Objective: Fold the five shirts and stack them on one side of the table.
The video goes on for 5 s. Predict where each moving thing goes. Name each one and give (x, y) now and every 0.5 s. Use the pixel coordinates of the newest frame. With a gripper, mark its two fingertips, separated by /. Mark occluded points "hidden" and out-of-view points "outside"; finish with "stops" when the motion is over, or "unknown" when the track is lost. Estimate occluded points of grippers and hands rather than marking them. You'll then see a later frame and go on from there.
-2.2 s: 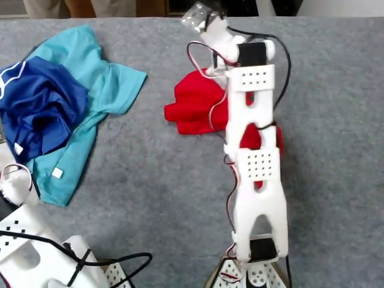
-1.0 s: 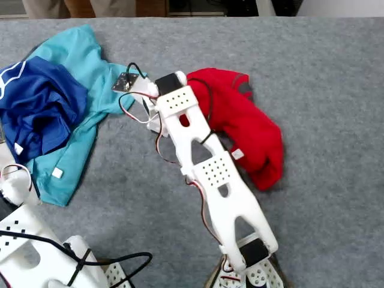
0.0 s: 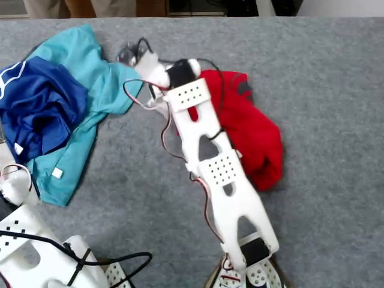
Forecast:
red shirt: (231, 119) (156, 116) (124, 127) (150, 149) (158, 152) (162, 154) (163, 154) (163, 145) (166, 123) (169, 122) (170, 124)
left gripper: (25, 183)/(37, 192) (14, 188)/(25, 191) (7, 191)/(18, 191) (27, 177)/(39, 178) (75, 159)/(89, 161) (123, 146)/(139, 150) (153, 157)/(164, 162) (154, 141)/(162, 144) (152, 97)/(158, 98) (168, 95)/(185, 100) (168, 132)/(189, 143)
right gripper: (170, 110)/(176, 107) (116, 44)/(125, 40) (132, 23)/(142, 20) (235, 71)/(241, 69) (261, 100)/(267, 99) (271, 122)/(277, 121) stops

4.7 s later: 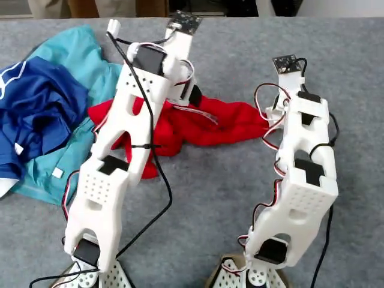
red shirt: (170, 124) (170, 124) (170, 124) (167, 135) (167, 145) (169, 151) stops
left gripper: (175, 98)/(197, 106) (164, 136)/(182, 145) (157, 136)/(165, 138) (128, 172)/(135, 177) (108, 187)/(124, 197) (107, 183)/(132, 194) (124, 156)/(141, 165) (132, 162)/(154, 181) (132, 157)/(154, 175) stops

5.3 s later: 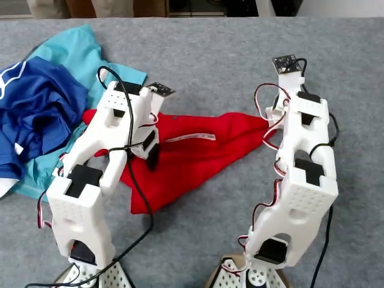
red shirt: (169, 151) (169, 151) (169, 152) (169, 150) (168, 150) (167, 156) (168, 165) (168, 169) stops
left gripper: (134, 156)/(152, 172) (135, 160)/(144, 169) (137, 167)/(149, 178) (137, 166)/(148, 176) (141, 160)/(147, 166) (146, 168)/(152, 175) (145, 186)/(152, 193) (143, 191)/(155, 204) (144, 190)/(159, 206) (148, 192)/(162, 207) (152, 193)/(165, 208)

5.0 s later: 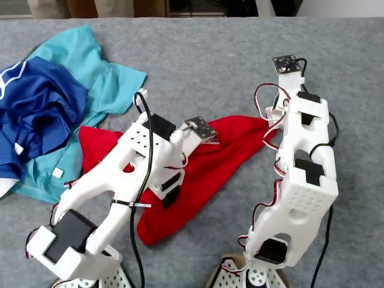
red shirt: (168, 169) (168, 169) (168, 169) (168, 169) (174, 157) (176, 131) (178, 118) (207, 118) (222, 138) (214, 140) (207, 113)
left gripper: (152, 193)/(165, 208) (152, 193)/(163, 205) (152, 193)/(161, 202) (152, 193)/(158, 199) (149, 166)/(155, 172) (113, 130)/(121, 133) (59, 115)/(66, 116) outside outside (45, 95)/(53, 95) (86, 73)/(93, 75)
right gripper: (271, 124)/(277, 122) (271, 124)/(277, 122) (271, 124)/(277, 122) (271, 124)/(277, 122) (279, 111)/(286, 110) (311, 59)/(319, 58) (340, 30)/(351, 30) outside outside outside (296, 26)/(305, 25)

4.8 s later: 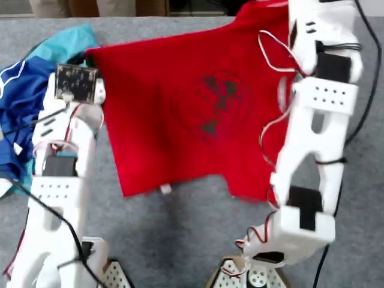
red shirt: (207, 108) (207, 121) (207, 134) (207, 147) (208, 148) stops
left gripper: (82, 55)/(89, 56) (91, 101)/(98, 103) (101, 147)/(107, 151) (110, 193)/(116, 198) (117, 207)/(125, 211) (112, 191)/(126, 195) (106, 158)/(120, 162) (103, 136)/(117, 139) (100, 115)/(113, 117) (97, 109)/(109, 110) (98, 164)/(106, 167)
right gripper: (298, 6)/(307, 5) (294, 57)/(303, 55) (291, 107)/(299, 106) (287, 158)/(295, 156) (287, 182)/(296, 179) (284, 175)/(299, 170) (280, 131)/(297, 126) (288, 123)/(302, 118) (297, 115)/(308, 110) (300, 119)/(309, 114) (284, 176)/(293, 167)

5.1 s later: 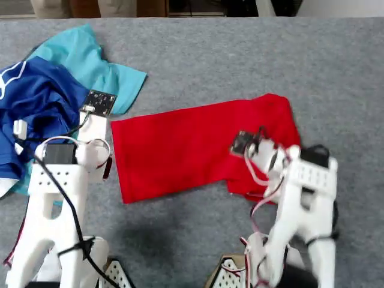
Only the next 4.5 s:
red shirt: (208, 151) (208, 151) (208, 151) (204, 147) (199, 143) (193, 136) (194, 132) stops
left gripper: (98, 175)/(106, 179) (98, 176)/(106, 180) (98, 178)/(106, 181) (98, 178)/(106, 182) (98, 178)/(106, 182) (98, 178)/(106, 182) (98, 178)/(106, 182) (106, 182)/(114, 186) (116, 187)/(125, 191) (126, 192)/(135, 196)
right gripper: (280, 188)/(290, 178) (276, 196)/(285, 187) (272, 203)/(280, 196) (272, 169)/(278, 163) (268, 133)/(272, 128) (250, 106)/(254, 101) (246, 102)/(252, 90) (259, 105)/(267, 93) (276, 110)/(284, 99) (293, 114)/(302, 105)

